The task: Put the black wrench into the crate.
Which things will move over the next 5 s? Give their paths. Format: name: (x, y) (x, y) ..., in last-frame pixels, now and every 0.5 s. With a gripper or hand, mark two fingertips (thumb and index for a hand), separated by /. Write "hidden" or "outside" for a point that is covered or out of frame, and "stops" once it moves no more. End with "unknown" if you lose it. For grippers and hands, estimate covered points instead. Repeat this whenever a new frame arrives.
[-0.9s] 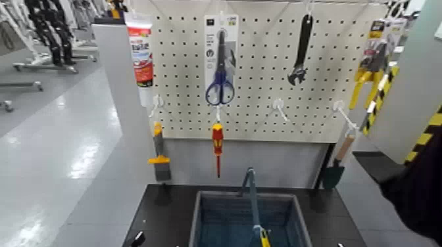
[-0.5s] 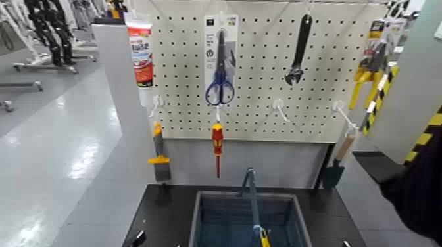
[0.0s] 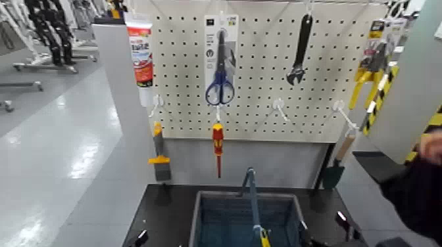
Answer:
black adjustable wrench: (300, 50) (300, 50) (300, 50) (300, 50) (300, 50) (300, 50) (298, 50) (300, 47) (302, 42) (305, 33) (296, 45)
green trowel with wooden handle: (337, 164) (337, 164) (337, 164) (337, 164) (337, 164) (331, 164) (352, 161) (325, 165) stops
packaged yellow-handled pliers: (370, 64) (367, 64) (365, 63) (362, 63) (361, 62) (378, 65) (358, 61) (378, 66) (380, 66) (374, 65) (378, 66)
human hand: (421, 147)/(425, 159) outside outside outside (368, 162)/(376, 175) (345, 148)/(349, 159) (428, 221)/(436, 232) outside outside outside outside
robot's left gripper: (147, 236)/outside (150, 235)/outside (153, 232)/outside (155, 230)/(188, 246) (156, 229)/(189, 245) (158, 228)/(190, 245) stops
robot's right gripper: (302, 229)/(339, 219) (306, 186)/(344, 174) (306, 145)/(341, 130) (302, 109)/(335, 91) (297, 81)/(327, 61) (288, 66)/(308, 50) (289, 56)/(295, 51) (292, 51)/(293, 50) (294, 47)/(294, 47) (300, 31)/(301, 30) (289, 36)/(290, 36)

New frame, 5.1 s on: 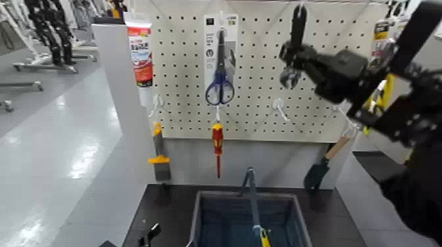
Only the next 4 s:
black adjustable wrench: (294, 47) (286, 124) (282, 179) (280, 204) (273, 218) (261, 227) (249, 235) stops
green trowel with wooden handle: (325, 165) (352, 161) (327, 164) (341, 163) (330, 164) (341, 163) (352, 161) stops
packaged yellow-handled pliers: (379, 66) (365, 63) (367, 63) stops
robot's right gripper: (286, 52)/(287, 51) (279, 125)/(280, 125) (276, 177)/(276, 177) (276, 204)/(276, 204) (270, 216)/(278, 214) (268, 219)/(290, 213) (268, 218)/(293, 210) (276, 208)/(305, 196) (294, 225)/(336, 217)

